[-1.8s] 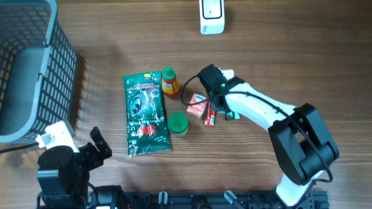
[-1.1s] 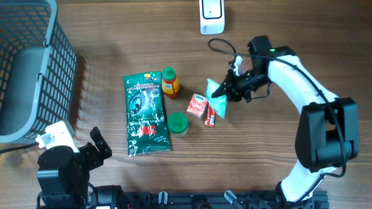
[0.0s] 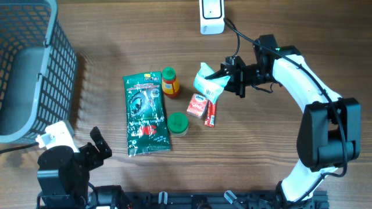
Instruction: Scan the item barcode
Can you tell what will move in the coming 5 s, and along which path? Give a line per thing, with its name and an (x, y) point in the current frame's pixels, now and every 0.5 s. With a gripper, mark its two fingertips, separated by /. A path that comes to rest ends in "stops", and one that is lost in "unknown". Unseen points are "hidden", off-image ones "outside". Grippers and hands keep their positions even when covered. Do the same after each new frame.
light teal packet: (210, 83) (217, 85) (218, 55) (211, 27) (209, 11) (208, 6) (208, 7) hidden hidden hidden (371, 95)
robot's right gripper: (207, 81)/(207, 82) (216, 83)/(217, 83) (217, 57)/(218, 56) (206, 14)/(208, 13) (205, 5)/(206, 4) (206, 1)/outside (207, 6)/(208, 5) outside outside outside outside

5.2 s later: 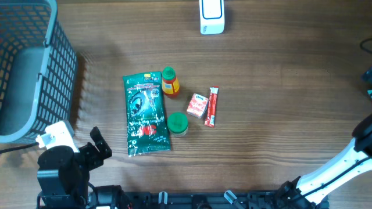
red stick sachet: (212, 107) (212, 107) (212, 107) (212, 107) (213, 107) (218, 105) (222, 103) (218, 75) (214, 47) (215, 29) (220, 16)
robot's right gripper: outside (336, 28)/(353, 52) (222, 65)/(245, 72) (205, 94)/(222, 94) (215, 99)/(216, 99) (233, 102)/(233, 102) (237, 105)/(237, 105) (233, 75)/(234, 76) (232, 35)/(232, 35) outside (233, 15)/(233, 15)

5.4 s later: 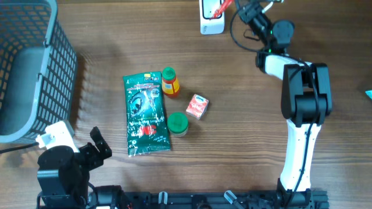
red stick sachet: (224, 6) hidden (214, 1) (220, 9) (288, 17) (345, 50) (358, 75) (360, 80) stops
robot's right gripper: outside outside outside outside outside outside (366, 62)/outside (342, 38)/(361, 63) (226, 46)/(249, 60) (152, 62)/(182, 57) (148, 64)/(176, 62)

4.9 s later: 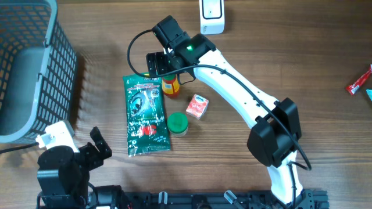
red sauce bottle with yellow label and green cap: (170, 82) (170, 82) (169, 82) (174, 83) (210, 83) (230, 76) (245, 79) (250, 79) (249, 79) (249, 79) (246, 78)
robot's right gripper: (151, 68)/(178, 64) (156, 66)/(184, 66) (157, 77)/(180, 76) (169, 79)/(182, 78) (208, 74)/(221, 78) (231, 69)/(242, 74) (244, 71)/(257, 76) (240, 68)/(264, 80) (278, 50)/(295, 74) (256, 64)/(270, 86) (237, 65)/(251, 86)

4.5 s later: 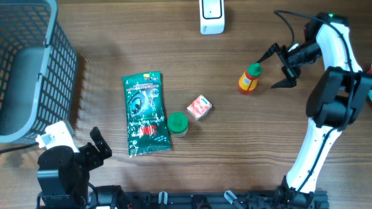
red sauce bottle with yellow label and green cap: (249, 79) (246, 78) (245, 82) (245, 86) (230, 87) (211, 87) (209, 89) (248, 76) (247, 52) (234, 25) (219, 12)
robot's right gripper: (256, 64)/(270, 86) (237, 65)/(251, 86) (229, 78)/(243, 96) (231, 80)/(240, 92) (228, 82)/(235, 96) (183, 81)/(189, 97) (186, 83)/(192, 98) (240, 67)/(248, 81) (256, 34)/(267, 47) outside/(250, 9) outside

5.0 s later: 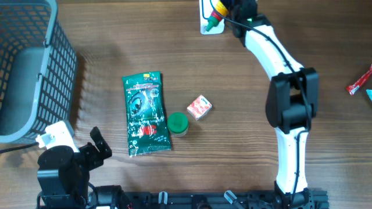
red sauce bottle with yellow label and green cap: (219, 12) (234, 15) (249, 19) (307, 45) (353, 65) stops
robot's right gripper: outside outside outside/(278, 5) outside (363, 46)/outside (362, 37)/outside (303, 21)/(327, 43) (250, 37)/(279, 49) (242, 77)/(266, 90) (204, 104)/(219, 113) (202, 106)/(207, 110)

